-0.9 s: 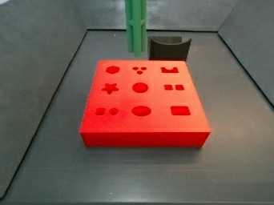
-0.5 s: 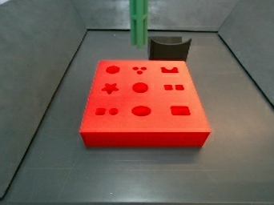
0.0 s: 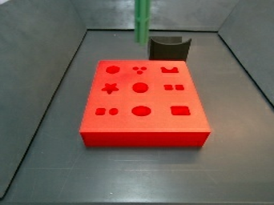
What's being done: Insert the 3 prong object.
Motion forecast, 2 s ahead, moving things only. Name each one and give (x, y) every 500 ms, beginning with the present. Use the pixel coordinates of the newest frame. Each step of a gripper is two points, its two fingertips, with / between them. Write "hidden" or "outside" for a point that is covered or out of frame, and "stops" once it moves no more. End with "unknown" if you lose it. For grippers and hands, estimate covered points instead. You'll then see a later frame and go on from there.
green three-prong peg: (142, 17) (143, 26) (142, 32) (141, 38) (139, 44)
robot gripper: outside (132, 6)/(157, 6) (131, 12)/(156, 12) (130, 23)/(153, 24) (128, 34)/(151, 35)

